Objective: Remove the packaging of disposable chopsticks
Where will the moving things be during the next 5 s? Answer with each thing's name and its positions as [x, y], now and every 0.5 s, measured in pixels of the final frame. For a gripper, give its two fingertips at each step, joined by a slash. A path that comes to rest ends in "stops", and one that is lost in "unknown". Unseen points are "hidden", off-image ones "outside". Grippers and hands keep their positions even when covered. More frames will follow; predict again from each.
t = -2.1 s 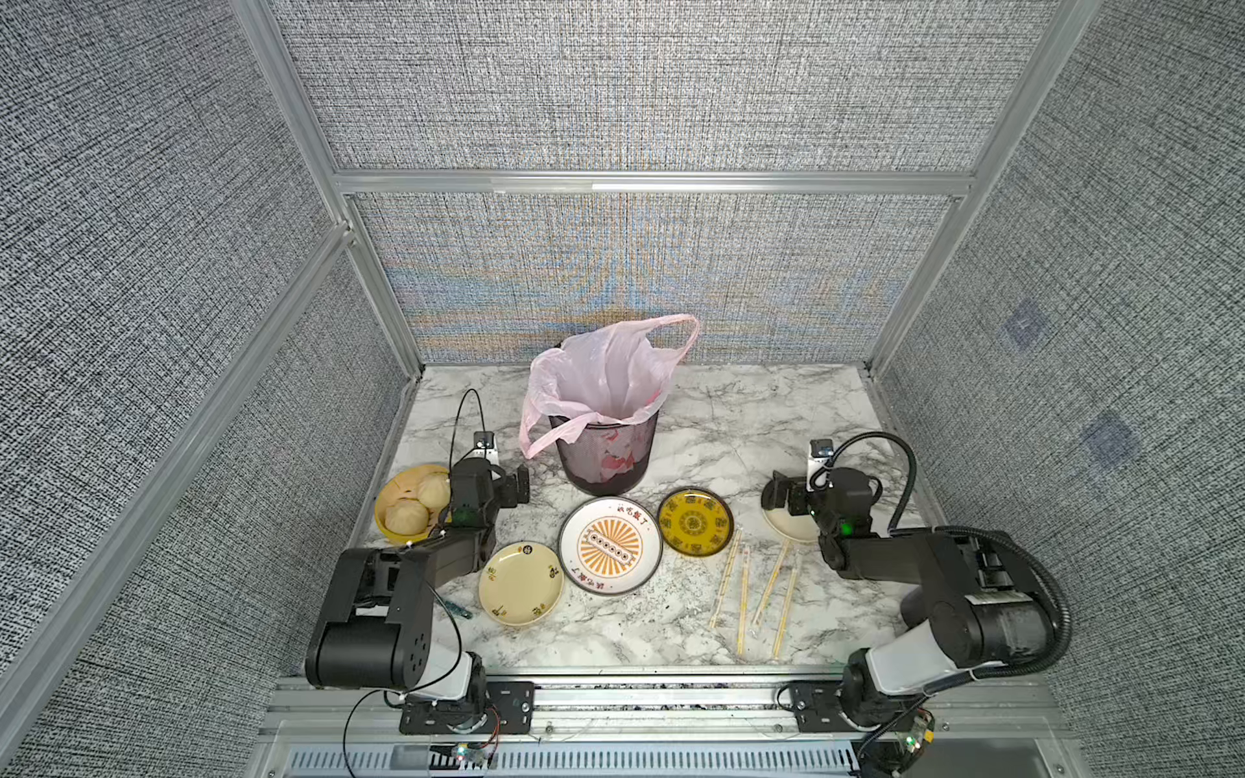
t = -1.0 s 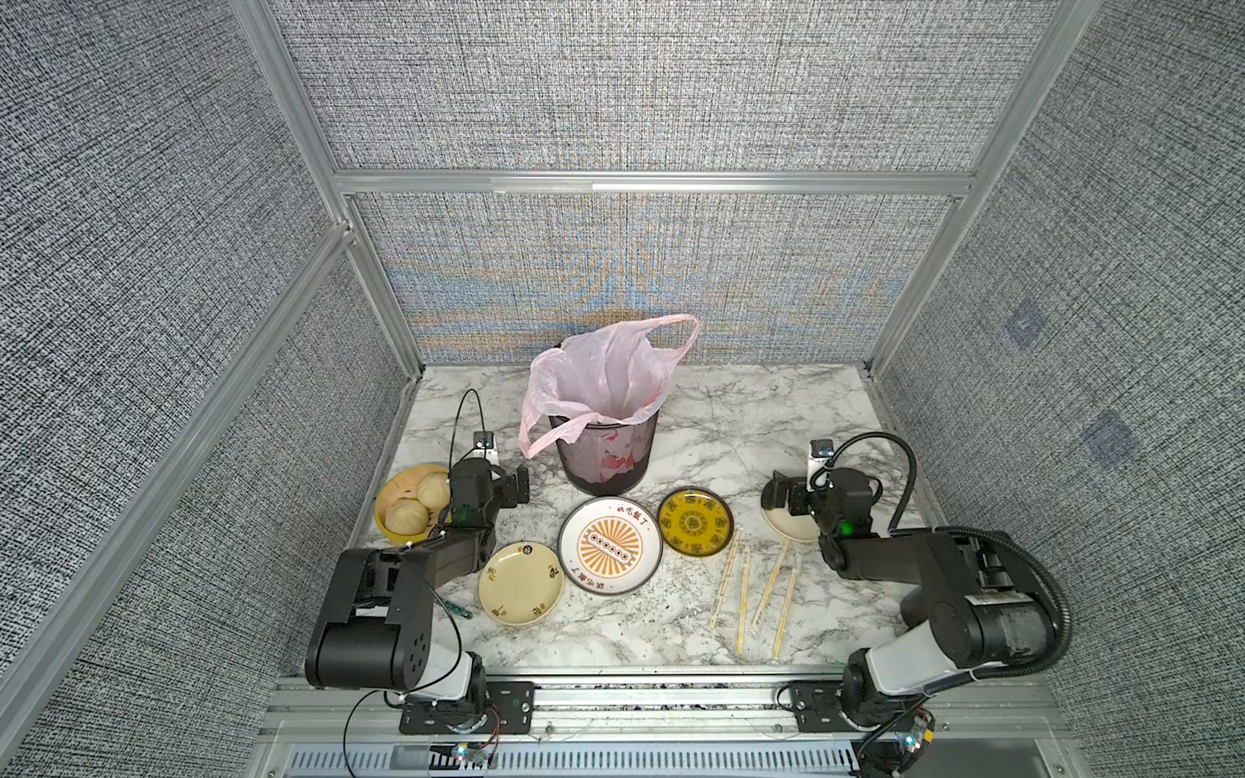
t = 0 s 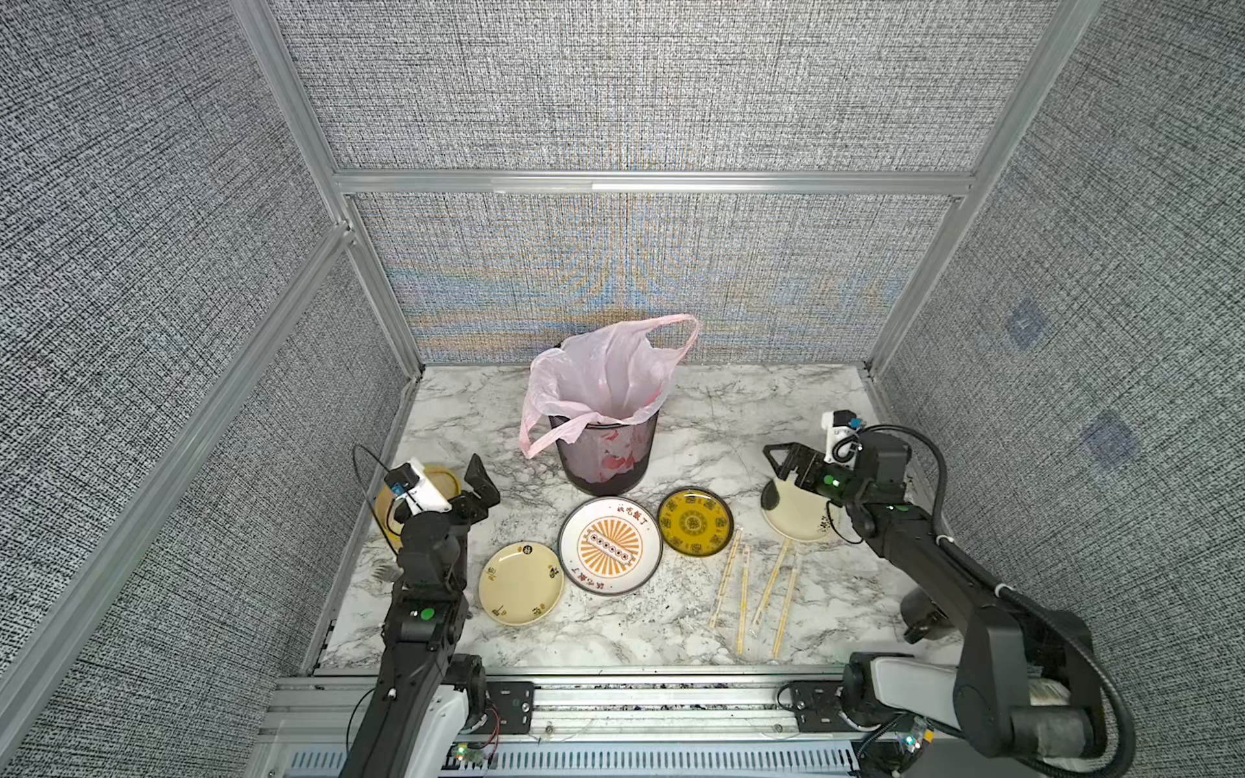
robot's left gripper: [427, 480]/[477, 458] [484, 481]/[521, 474] [578, 498]/[609, 518] [657, 535]/[685, 566] [685, 543]/[713, 574] [684, 542]/[713, 573] [685, 542]/[714, 572] [688, 538]/[718, 567] [690, 537]/[721, 565] [687, 539]/[718, 568] [681, 541]/[712, 570]
robot's right gripper: [766, 447]/[797, 458] [746, 470]/[782, 471] [746, 533]/[785, 536] [779, 569]/[813, 577] [783, 583]/[795, 587] [792, 585]/[799, 587] [793, 586]/[797, 587] [794, 576]/[795, 576] [797, 581]/[806, 584] [789, 582]/[804, 586] [794, 579]/[795, 579]

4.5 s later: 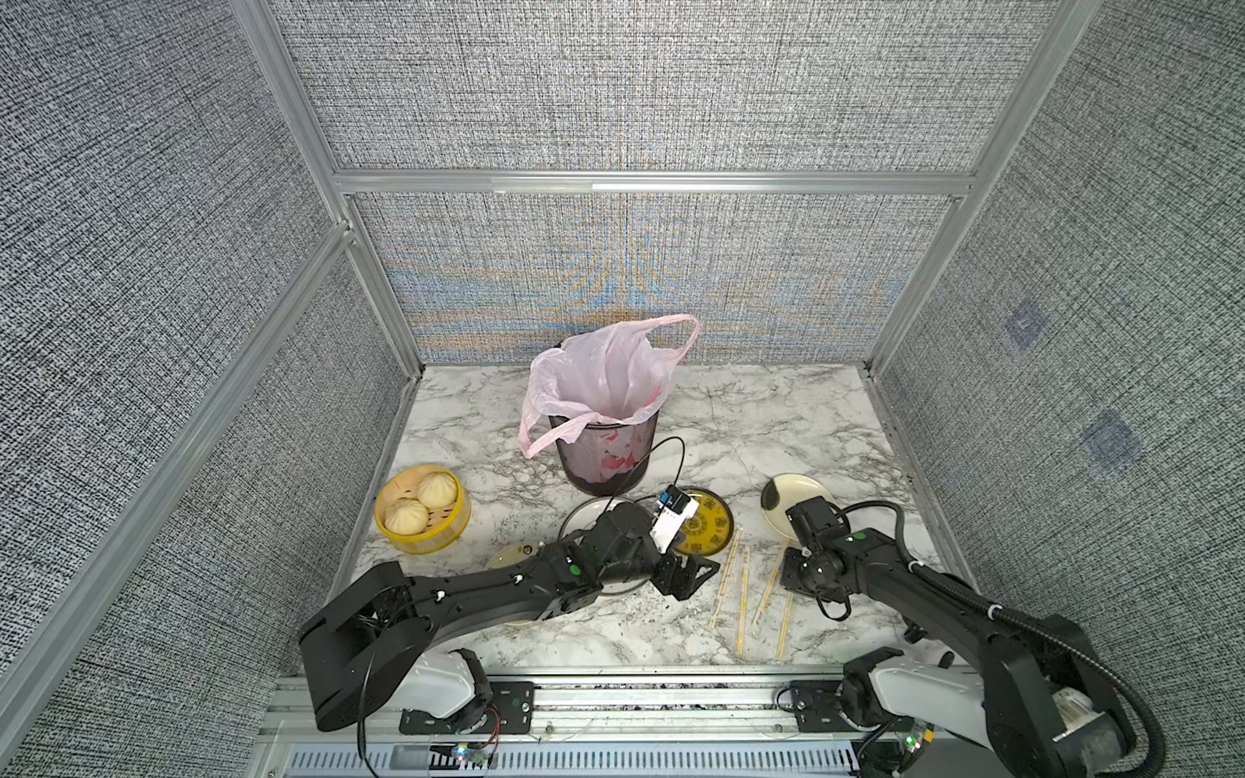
pair of wooden chopsticks: [790, 609] [786, 598] [782, 587] [778, 576] [760, 559] [741, 543] [726, 542] [708, 541] [686, 544] stops
clear plastic chopstick wrapper: [790, 609] [786, 598] [782, 587] [778, 576] [760, 559] [741, 543] [726, 542] [708, 541] [686, 544] stops
robot's left gripper: [687, 539]/[718, 568] [681, 541]/[712, 570] [682, 540]/[714, 569] [701, 529]/[731, 555] [709, 499]/[742, 522] [717, 494]/[737, 504] [730, 498]/[731, 499] [720, 487]/[722, 488] [698, 508]/[700, 510] stops
robot's right gripper: [789, 582]/[804, 586] [794, 579]/[795, 579] [789, 573]/[791, 574] [777, 542]/[779, 542] [741, 516]/[743, 515] [729, 521]/[731, 520] [724, 521]/[724, 521] [701, 534]/[737, 505] [676, 558]/[685, 535] [671, 578]/[673, 572] [676, 576]/[677, 574]

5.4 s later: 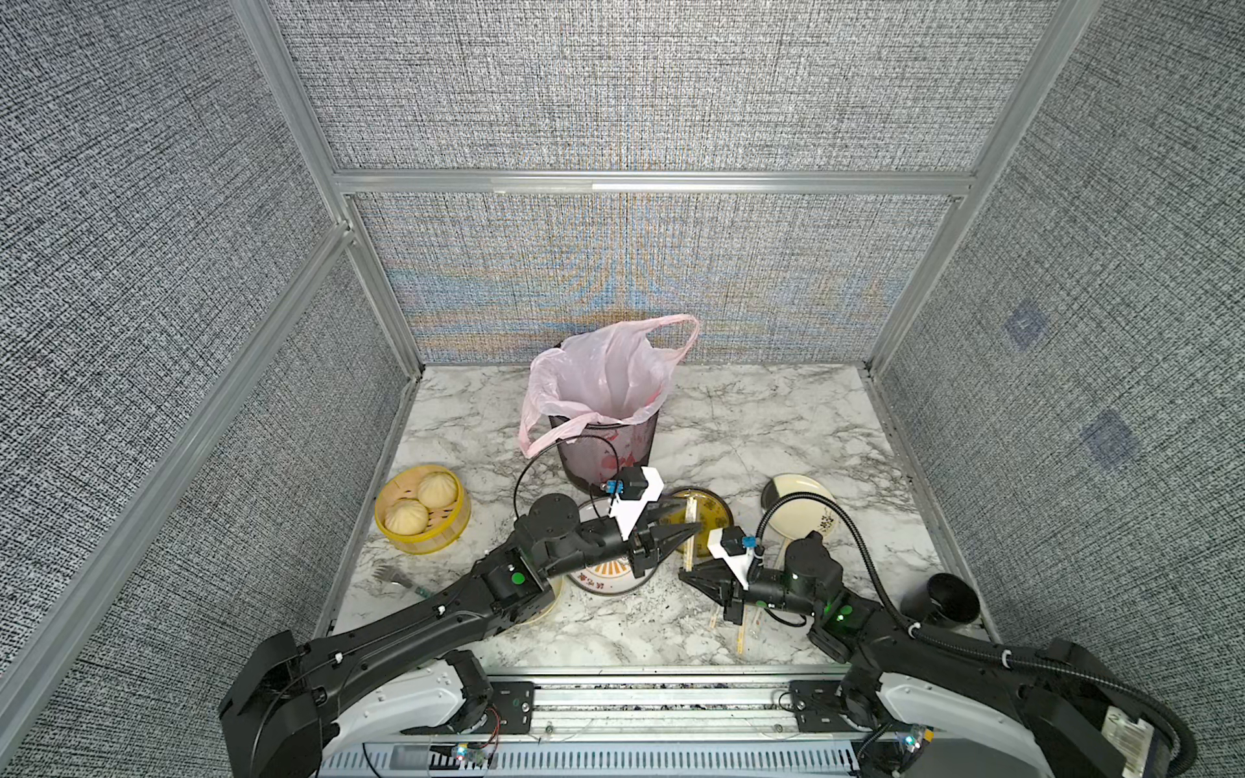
pair of wooden chopsticks: [689, 541] [690, 541] [689, 541] [690, 540] [693, 539] [694, 539] [690, 538] [689, 532] [687, 529] stops
robot's left gripper: [688, 502]/[700, 525] [708, 493]/[714, 504] [711, 506]/[712, 509] [707, 506]/[708, 508] [710, 506]/[711, 508] [713, 509]/[714, 511] [709, 510]/[711, 513] [710, 517]/[711, 520] [707, 516]/[708, 519] [705, 527]/[707, 530] [697, 535]/[698, 537]
robot's right gripper: [679, 575]/[679, 573] [679, 576]/[679, 575] [678, 577]/[679, 575] [679, 575]/[679, 573] [681, 574]/[682, 572] [684, 573]/[684, 571] [680, 572]/[681, 570] [679, 563]/[679, 562] [677, 560]/[678, 558] [673, 550]/[674, 548] [676, 563]/[692, 517]

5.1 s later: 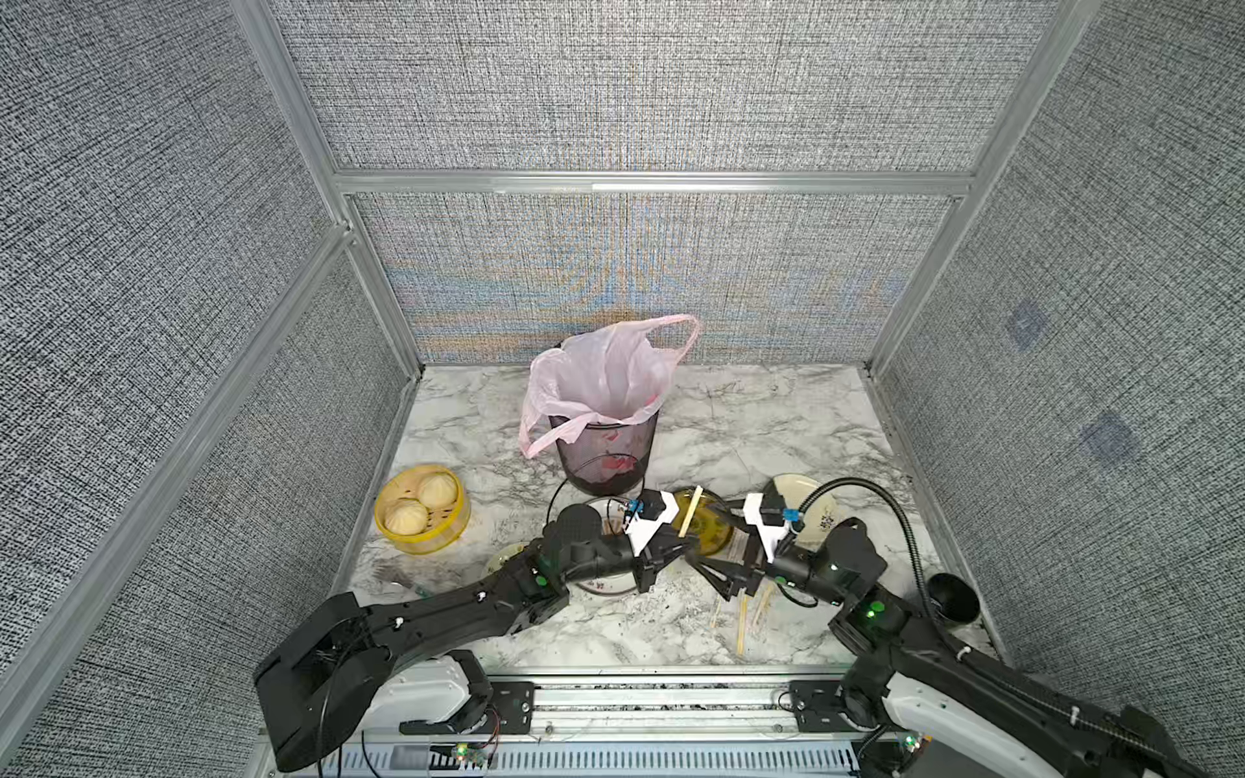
robot's right gripper: [686, 556]/[704, 507] [683, 544]/[687, 513] [684, 538]/[685, 526] [684, 534]/[685, 532] [684, 521]/[685, 519] [684, 526]/[684, 524] [686, 529]/[686, 528] [690, 559]/[694, 528] [678, 571]/[681, 544] [667, 556]/[667, 554] [680, 562]/[683, 525]

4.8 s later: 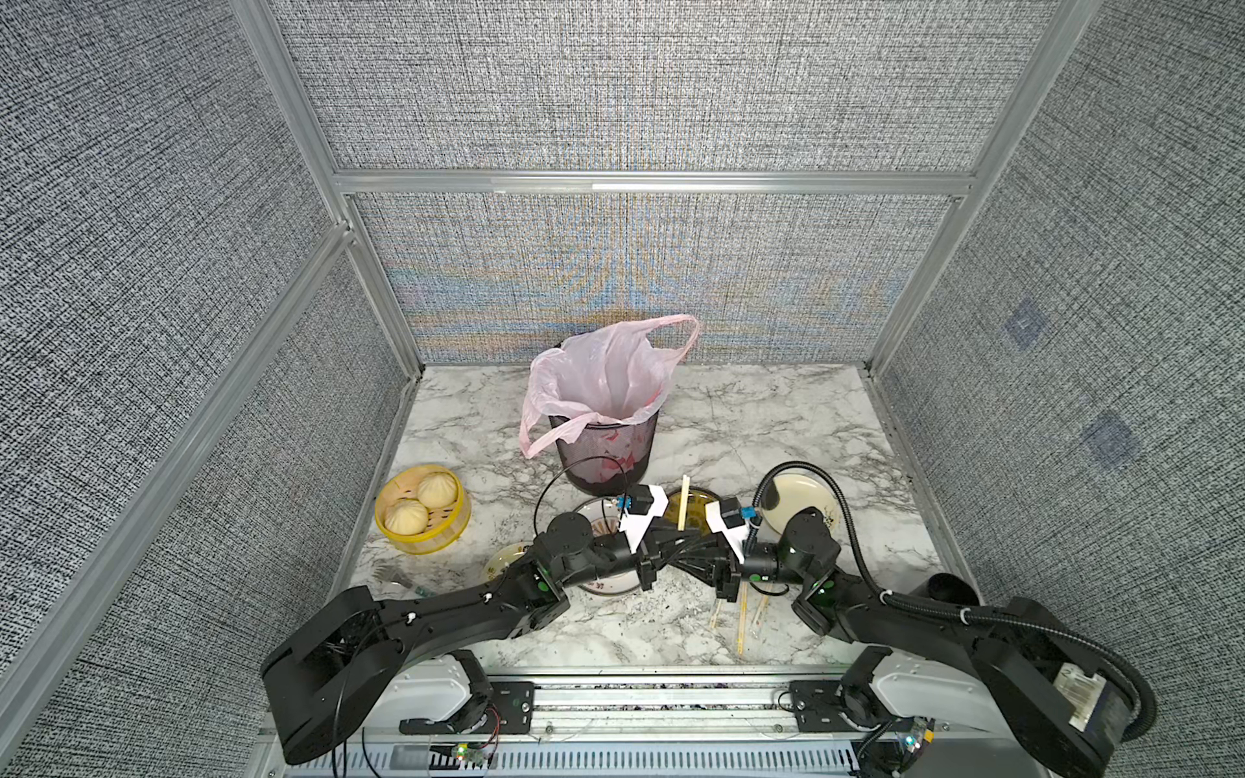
pair of wooden chopsticks: [683, 513] [690, 525] [694, 529] [706, 521] [727, 502] [755, 490] [760, 487] [758, 489] [757, 492] [774, 486] [792, 480]
robot's left gripper: [698, 531]/[699, 533] [702, 550]/[703, 553] [703, 558]/[704, 561] [708, 556]/[710, 560] [692, 558]/[692, 560] [650, 356]/[651, 357] [641, 328]/[643, 329] [614, 345]/[620, 347] [589, 349]/[625, 355] [577, 379]/[621, 389] [656, 490]/[682, 516]
robot's right gripper: [667, 556]/[667, 553] [683, 553]/[684, 519] [681, 535]/[681, 534] [692, 524]/[692, 522] [726, 480]/[726, 478] [749, 480]/[751, 479] [756, 475]/[757, 474] [752, 477]/[753, 476] [752, 476]/[753, 476] [763, 437]/[764, 437] [799, 459]/[800, 460]

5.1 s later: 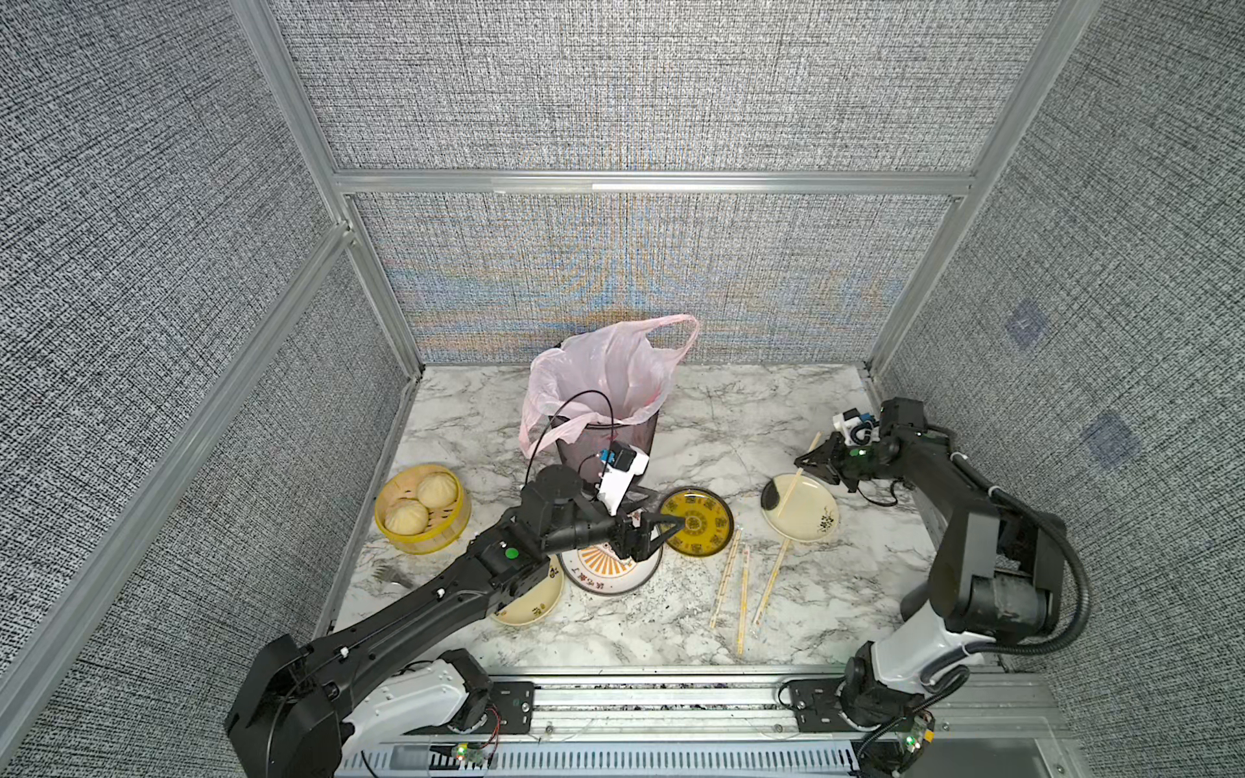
robot's left gripper: [659, 496]/[683, 522] [680, 521]/[702, 547] [696, 528]/[719, 555] [698, 529]/[721, 556] [700, 529]/[723, 556] [701, 529]/[723, 556] [701, 529]/[723, 556] [701, 529]/[723, 556] [698, 528]/[721, 556] [670, 526]/[704, 558] [671, 537]/[704, 568]
robot's right gripper: [797, 462]/[798, 463] [797, 481]/[798, 482] [798, 488]/[799, 489] [794, 489]/[800, 494] [792, 491]/[797, 495] [791, 497]/[795, 499] [789, 495]/[796, 499] [791, 494]/[801, 500] [782, 485]/[815, 499] [751, 532]/[798, 537] [749, 575]/[794, 578]

